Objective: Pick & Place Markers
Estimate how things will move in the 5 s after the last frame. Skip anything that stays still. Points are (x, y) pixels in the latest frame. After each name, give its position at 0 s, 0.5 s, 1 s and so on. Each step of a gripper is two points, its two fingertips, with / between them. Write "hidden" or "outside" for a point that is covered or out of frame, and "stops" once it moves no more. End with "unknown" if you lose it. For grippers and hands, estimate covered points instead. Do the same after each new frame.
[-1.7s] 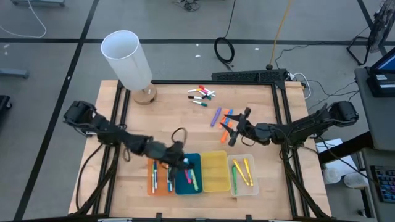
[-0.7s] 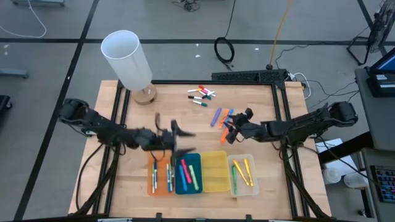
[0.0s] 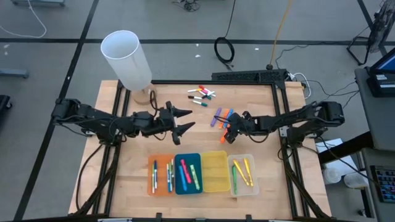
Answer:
orange marker: (226, 132) (239, 132) (251, 132) hidden hidden hidden hidden hidden (259, 123) hidden (272, 114)
robot's right gripper: (227, 127)/(230, 123) (227, 128)/(231, 123) (235, 120)/(240, 115) (252, 143)/(257, 139) (276, 165)/(281, 161) (276, 161)/(281, 158) (270, 157)/(275, 154) (266, 149)/(271, 146) (251, 132)/(255, 128) (254, 116)/(259, 112) (268, 111)/(274, 109)

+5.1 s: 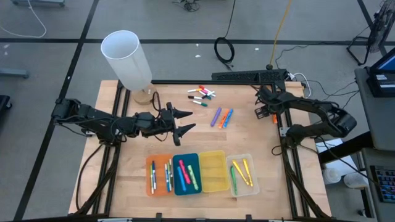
orange marker: (273, 113) (273, 114) (269, 114) (265, 115) (261, 115) (247, 121) (233, 127) (218, 133) (219, 132) (212, 143) (195, 172)
robot's left gripper: (193, 113)/(196, 124) (193, 113)/(196, 124) (193, 113)/(196, 124) (193, 113)/(196, 124) (193, 113)/(196, 124) (193, 113)/(196, 124) (202, 120)/(203, 132) (218, 132)/(218, 143) (224, 133)/(224, 141) (222, 137)/(222, 139) (197, 182)/(197, 184)
robot's right gripper: (268, 111)/(274, 108) (271, 112)/(277, 110) (272, 115)/(277, 113) (267, 120)/(272, 117) (262, 118)/(263, 118) (230, 109)/(231, 108) (217, 136)/(217, 134) (217, 137)/(216, 135) (217, 137)/(216, 135) (220, 138)/(219, 132) (226, 138)/(225, 132)

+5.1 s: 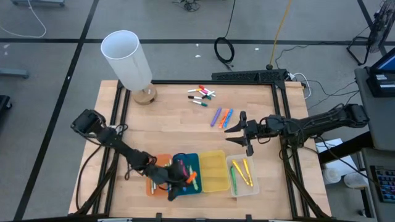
orange marker: (191, 178) (197, 176) (200, 170) stops
robot's left gripper: (193, 182)/(193, 185) (191, 172)/(193, 178) (169, 169)/(170, 173) (131, 179)/(131, 179) (137, 168)/(137, 169) (149, 155)/(150, 156) (149, 119)/(150, 120) (173, 141)/(172, 145) (190, 134)/(190, 134) (194, 126)/(194, 129) (194, 122)/(195, 129)
robot's right gripper: (226, 138)/(225, 132) (226, 138)/(225, 132) (226, 139)/(225, 133) (226, 139)/(225, 133) (226, 139)/(225, 133) (225, 136)/(225, 131) (231, 118)/(234, 114) (225, 119)/(228, 115) (229, 119)/(232, 115) (228, 120)/(231, 115) (228, 123)/(231, 117)

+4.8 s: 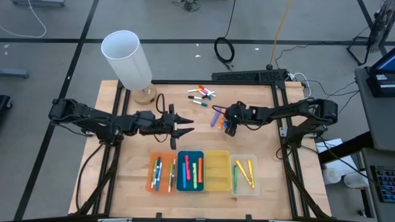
blue marker: (228, 118) (232, 120) (233, 123) (228, 129) hidden hidden hidden (217, 123) (218, 126) (220, 131) (222, 136)
robot's left gripper: (194, 122)/(195, 128) (194, 122)/(194, 130) (194, 122)/(195, 130) (194, 123)/(194, 130) (194, 123)/(194, 130) (194, 123)/(194, 130) (194, 123)/(194, 130) (194, 123)/(194, 130) (201, 126)/(201, 133) (224, 135)/(223, 143) (229, 136)/(229, 141)
robot's right gripper: (225, 122)/(228, 115) (235, 123)/(238, 118) (240, 125)/(245, 122) (233, 125)/(237, 121) (229, 129)/(230, 122) (228, 135)/(227, 129) (235, 133)/(235, 131) (228, 124)/(228, 123) (221, 134)/(221, 132) (221, 138)/(221, 136) (221, 138)/(221, 136)

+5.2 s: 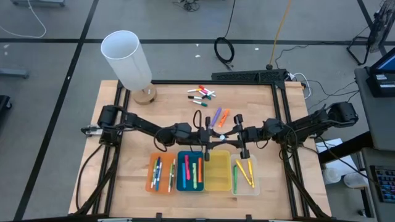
blue marker: (222, 138) (210, 156) (197, 174) (192, 177) (189, 176) stops
orange marker: (223, 118) (223, 118) (223, 118) hidden hidden (218, 110) (214, 109) hidden hidden hidden hidden
purple marker: (216, 117) (216, 117) (216, 117) (216, 117) (216, 117) (212, 116) (207, 114) (207, 114) (211, 115) (216, 117) (221, 118)
robot's left gripper: (229, 140)/(229, 143) (204, 173)/(204, 175) (193, 170)/(194, 178) (197, 143)/(198, 158) (191, 112)/(194, 126) (192, 113)/(196, 127) stops
robot's right gripper: (221, 139)/(221, 135) (226, 140)/(225, 129) (227, 139)/(226, 129) (222, 125)/(225, 118) (223, 127)/(222, 119) (226, 121)/(225, 114) (217, 109)/(217, 102) (211, 112)/(211, 105) (221, 116)/(220, 110) (229, 111)/(231, 104) (243, 112)/(248, 108)

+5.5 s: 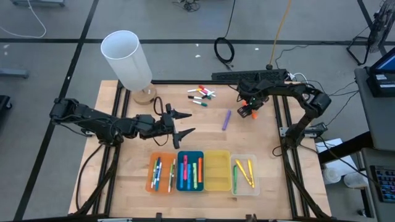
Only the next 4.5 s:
orange marker: (249, 110) (241, 117) (234, 124) (228, 129) (227, 130) (227, 132) (226, 133) (225, 133) (219, 133) (216, 136)
purple marker: (226, 120) hidden hidden hidden (265, 131) (268, 134) (270, 136) (270, 137) (270, 137) hidden
robot's left gripper: (192, 115)/(196, 128) (192, 115)/(196, 128) (194, 116)/(197, 129) (215, 126)/(215, 139) (225, 130)/(225, 141) (225, 131)/(225, 142) (225, 132)/(225, 142) (217, 127)/(218, 137) (219, 130)/(219, 139) (219, 132)/(219, 139)
robot's right gripper: (250, 119)/(255, 115) (254, 118)/(255, 117) (231, 113)/(231, 112) (226, 132)/(226, 130) (224, 133)/(224, 131) (224, 137)/(224, 135) (224, 138)/(223, 136) (223, 135)/(223, 133) (218, 138)/(218, 136) (212, 139)/(212, 137)

